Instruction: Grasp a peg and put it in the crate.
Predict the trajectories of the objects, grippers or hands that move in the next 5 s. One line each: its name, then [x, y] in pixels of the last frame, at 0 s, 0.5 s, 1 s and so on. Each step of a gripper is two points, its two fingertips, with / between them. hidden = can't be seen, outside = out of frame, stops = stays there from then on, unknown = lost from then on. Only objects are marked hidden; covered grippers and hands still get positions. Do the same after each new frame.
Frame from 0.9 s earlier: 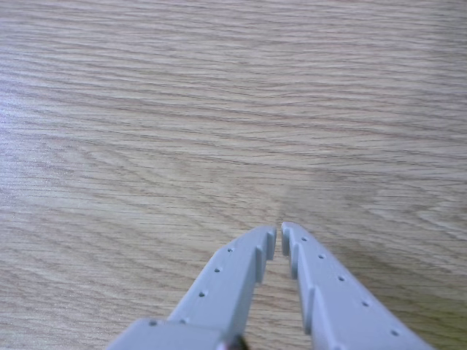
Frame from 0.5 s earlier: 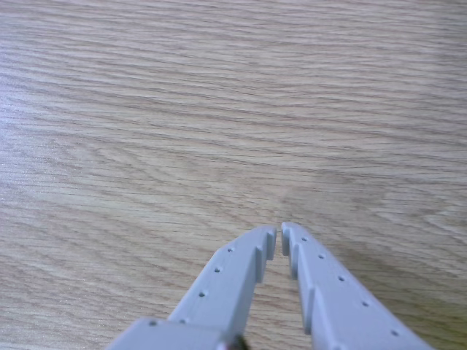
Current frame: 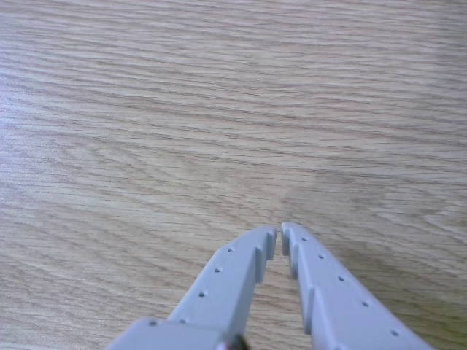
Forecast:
blue clothes peg: hidden hidden hidden [390, 122] [338, 174] [293, 213] [274, 199] [272, 204] [251, 216] [254, 209] [270, 203]
gripper: [274, 227]/[285, 224] [274, 227]/[285, 224] [274, 229]/[285, 225] [274, 230]/[285, 227] [273, 229]/[285, 226] [270, 228]/[285, 225] [252, 226]/[285, 225] [231, 224]/[285, 225] [231, 224]/[285, 225] [234, 223]/[285, 225] [250, 224]/[287, 225]

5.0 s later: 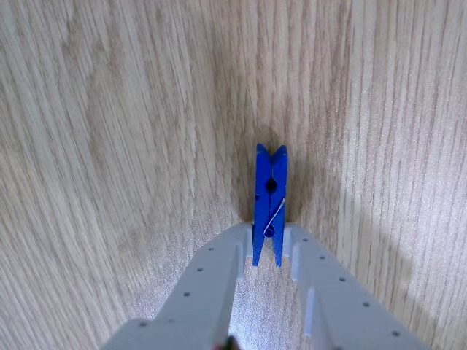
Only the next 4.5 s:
blue clothes peg: [270, 203] [270, 203] [271, 203] [270, 203] [270, 202] [270, 202] [269, 201] [262, 224] [260, 266] [271, 277]
gripper: [250, 224]/[287, 225] [250, 225]/[287, 225] [250, 227]/[288, 226] [250, 225]/[287, 225] [250, 224]/[286, 224] [249, 224]/[286, 224] [248, 224]/[286, 224] [244, 223]/[285, 224] [252, 224]/[284, 223] [273, 227]/[283, 224]

